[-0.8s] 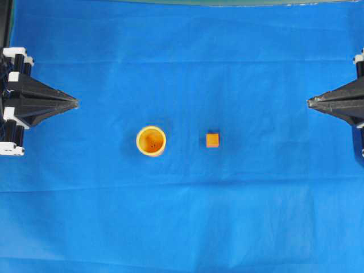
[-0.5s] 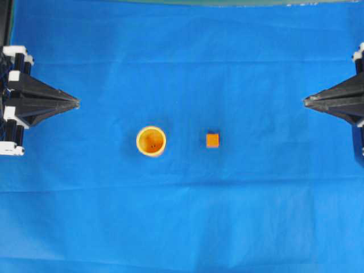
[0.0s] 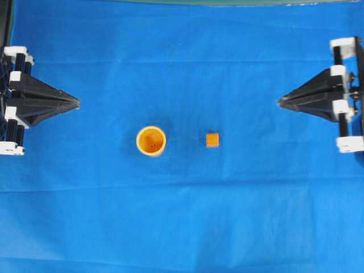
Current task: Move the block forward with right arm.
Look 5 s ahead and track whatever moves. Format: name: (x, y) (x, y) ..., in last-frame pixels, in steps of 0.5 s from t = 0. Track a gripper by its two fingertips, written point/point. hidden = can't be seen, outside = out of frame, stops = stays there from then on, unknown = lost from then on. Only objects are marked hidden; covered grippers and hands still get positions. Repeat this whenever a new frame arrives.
orange block: (213, 140) (213, 140) (213, 140) (213, 140) (213, 140) (213, 140) (213, 141) (211, 143) (216, 141) (231, 164) (240, 214)
robot's right gripper: (273, 112)/(272, 97) (241, 119)/(241, 106) (218, 137)/(218, 103) (206, 151)/(206, 113) (201, 157)/(202, 121) (196, 159)/(196, 124) (201, 162)/(201, 129) (200, 160)/(200, 135) (202, 155)/(201, 125) (225, 178)/(219, 144) (239, 235)/(226, 198)

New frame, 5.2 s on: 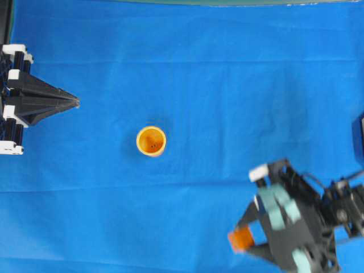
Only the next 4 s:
robot's right gripper: (239, 269)/(222, 232) outside outside stops

